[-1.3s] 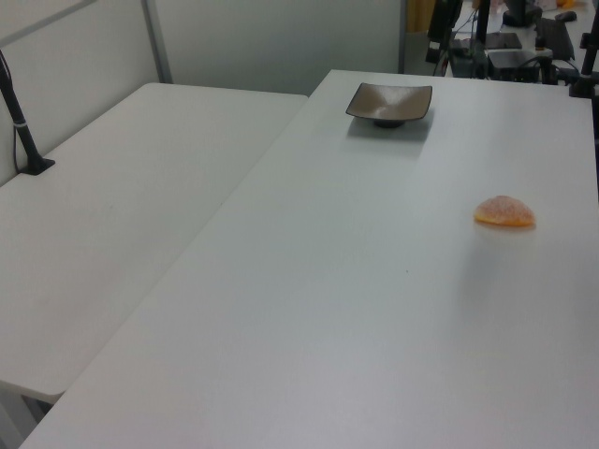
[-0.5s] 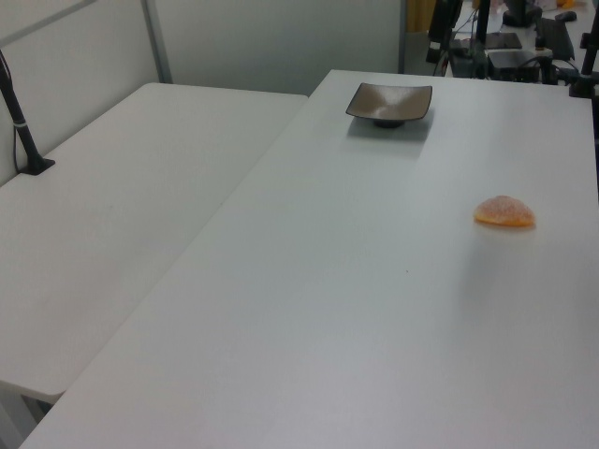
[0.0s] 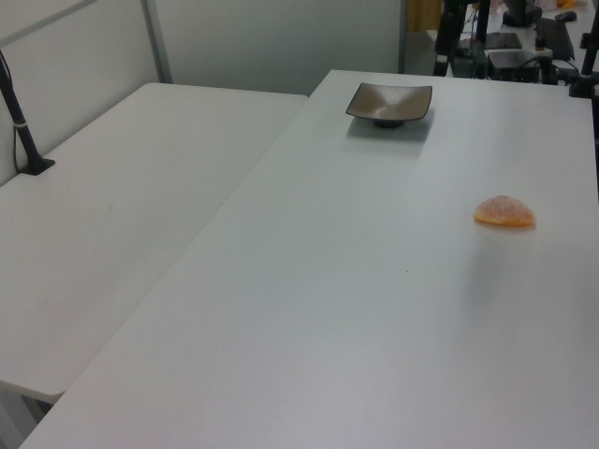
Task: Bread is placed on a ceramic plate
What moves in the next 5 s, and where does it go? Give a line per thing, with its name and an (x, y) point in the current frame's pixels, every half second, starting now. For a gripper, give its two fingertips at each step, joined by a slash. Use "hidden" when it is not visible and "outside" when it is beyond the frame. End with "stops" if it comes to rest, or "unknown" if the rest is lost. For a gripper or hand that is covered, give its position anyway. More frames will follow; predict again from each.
small bread roll: (504, 212) (504, 212) (504, 212) (504, 212) (504, 212) (504, 212) (504, 211) (502, 207) (494, 190) (471, 141) (448, 98)
gripper: (448, 64)/(441, 77) (477, 95)/(477, 111) (514, 137)/(520, 158) (522, 165)/(527, 187) (515, 180)/(520, 204) (508, 192)/(513, 217) (507, 201)/(512, 224) (509, 212)/(511, 222) (502, 198)/(503, 204) (478, 149)/(477, 155) (455, 103)/(454, 108)

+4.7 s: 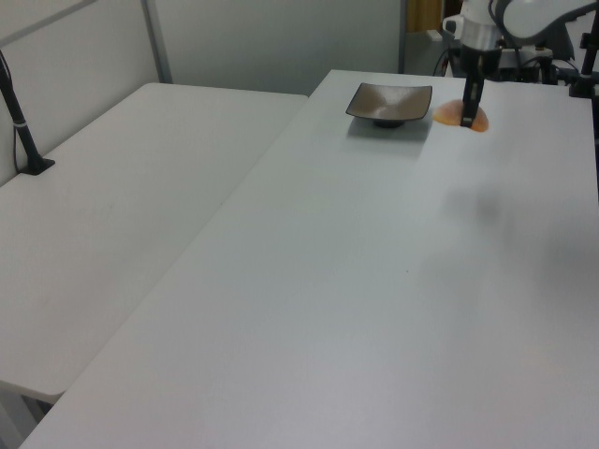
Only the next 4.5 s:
small bread roll: (461, 115) (439, 87) (418, 77) (400, 85) (389, 91) (387, 103) stops
gripper: (468, 126)/(467, 131) (444, 94)/(442, 99) (424, 85)/(422, 90) (403, 89)/(400, 94) (393, 96)/(389, 102) (397, 89)/(386, 107) (390, 69)/(377, 88) (401, 43)/(385, 56) (453, 34)/(431, 40) (500, 35)/(484, 46)

